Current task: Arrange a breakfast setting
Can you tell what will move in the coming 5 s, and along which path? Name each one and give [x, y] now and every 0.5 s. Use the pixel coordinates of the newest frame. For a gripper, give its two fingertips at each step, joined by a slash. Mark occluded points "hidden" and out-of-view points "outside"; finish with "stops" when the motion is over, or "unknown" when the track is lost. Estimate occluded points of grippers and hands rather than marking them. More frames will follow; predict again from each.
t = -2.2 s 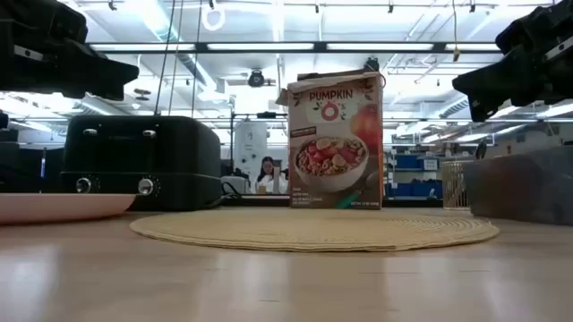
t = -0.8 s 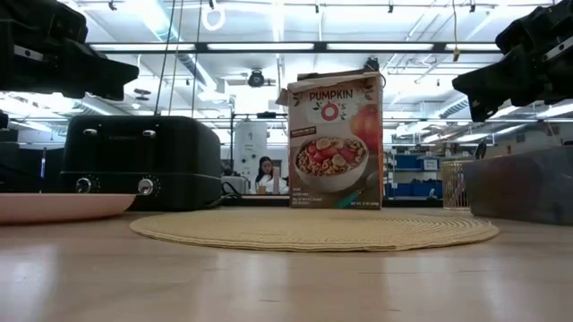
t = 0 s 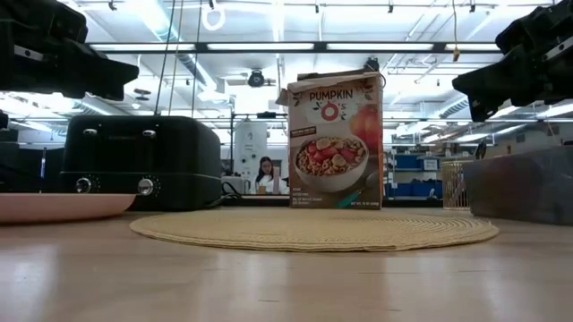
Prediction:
Pumpkin O's cereal box: [335, 141] [335, 141] [335, 141] [335, 141] [335, 141] [335, 141] [335, 141] [334, 141] [328, 139] [316, 133] [294, 124]
robot's left gripper: [140, 74]/[138, 73] [141, 63]/[139, 62] [131, 16]/[129, 13] outside outside [314, 15]/outside [328, 49]/[331, 39] [316, 85]/[317, 81] [312, 89]/[312, 89] [307, 74]/[307, 73] [283, 57]/[283, 57]
robot's right gripper: [452, 82]/[450, 84] [452, 82]/[450, 84] [452, 82]/[450, 84] [452, 82]/[450, 84] [452, 82]/[450, 84] [452, 82]/[450, 84] [452, 82]/[450, 84] [452, 82]/[450, 84] [447, 80]/[445, 82] [444, 77]/[442, 79] [441, 43]/[440, 46]

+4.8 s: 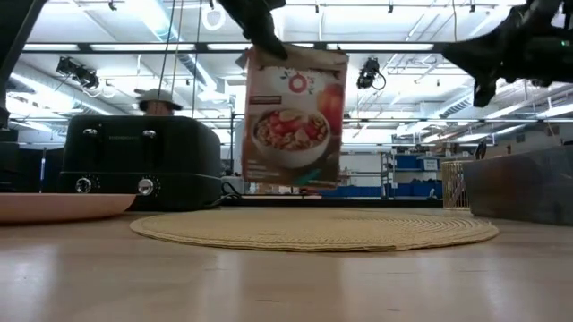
Pumpkin O's cereal box: [294, 117] [294, 135] stops
robot's left gripper: [288, 57]/[288, 57] [287, 71]/[287, 71] [287, 76]/[286, 76] [287, 74]/[287, 73] [289, 25]/[292, 18] outside outside outside outside outside outside
robot's right gripper: [440, 50]/[439, 53] [446, 10]/[445, 11] outside outside outside outside outside outside outside outside [410, 43]/[410, 43]

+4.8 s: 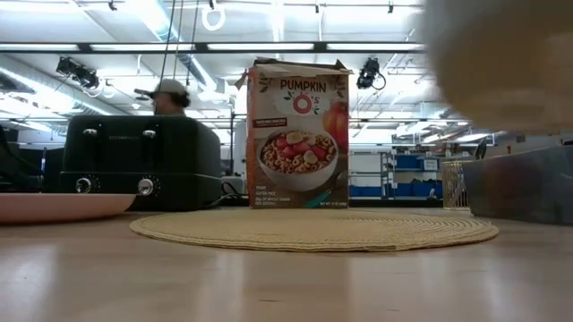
Pumpkin O's cereal box: [298, 136] [298, 136] [298, 136] [298, 136] [298, 136] [298, 136] [298, 136] [298, 136] [297, 137] [297, 139] [285, 132]
white bowl: [519, 54] [367, 128] [303, 169] [298, 182] [299, 187] [303, 187] stops
robot's left gripper: outside outside outside outside outside outside outside outside [301, 64]/[312, 56] [296, 94]/[304, 87] [292, 89]/[293, 89]
robot's right gripper: outside [355, 145]/[355, 145] [358, 192]/[358, 191] [362, 194]/[353, 192] [373, 191]/[358, 188] [377, 179]/[362, 177] [397, 22]/[385, 28] outside outside outside outside

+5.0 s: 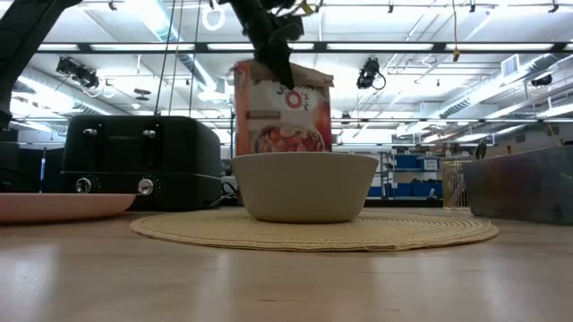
Pumpkin O's cereal box: [285, 132] [268, 53] [252, 16] [251, 2] [263, 3] [272, 5] [273, 5] [287, 3] [309, 0] [349, 2] [375, 15]
robot's left gripper: [292, 89]/[293, 89] [271, 12]/[271, 12] outside outside outside outside outside outside outside outside outside
robot's right gripper: outside outside [334, 30]/[339, 62] [328, 30]/[317, 63] outside/[315, 30] outside/[313, 19] outside/[316, 17] outside/[323, 15] outside outside/[391, 12] outside/[434, 27]

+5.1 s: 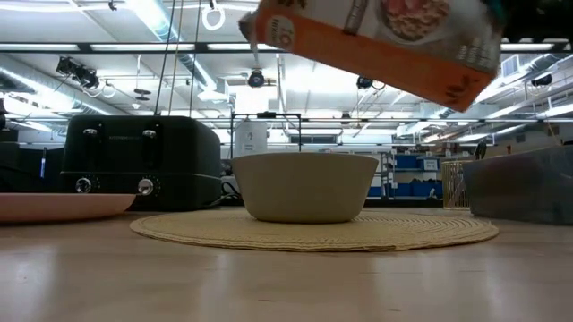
Pumpkin O's cereal box: [381, 18] [408, 29] [436, 40] [429, 46] [423, 52] [415, 53] [415, 55] [410, 50] [414, 67] [404, 61] [410, 60]
robot's right gripper: outside/[444, 29] outside/[484, 33] outside/[485, 39] outside/[477, 40] [494, 1]/[464, 39] outside/[460, 32] outside/[457, 34] outside/[457, 23] [487, 3]/[454, 34] outside/[447, 27] outside/[452, 29]

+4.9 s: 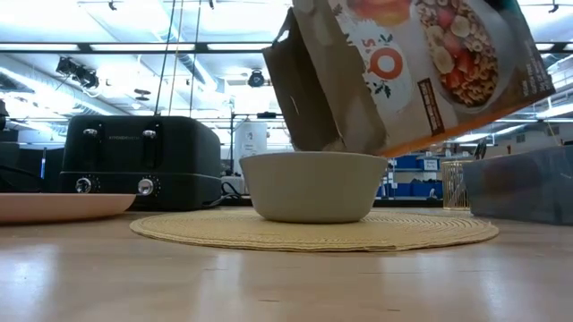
Pumpkin O's cereal box: [411, 63] [406, 46] [396, 43] [410, 32] [427, 22] [444, 13] [461, 3] [458, 2] [456, 0] [451, 0] [425, 0]
robot's right gripper: outside/[452, 29] outside/[449, 16] outside/[444, 14] outside/[459, 12] outside/[477, 27] outside/[488, 28] outside outside outside outside outside

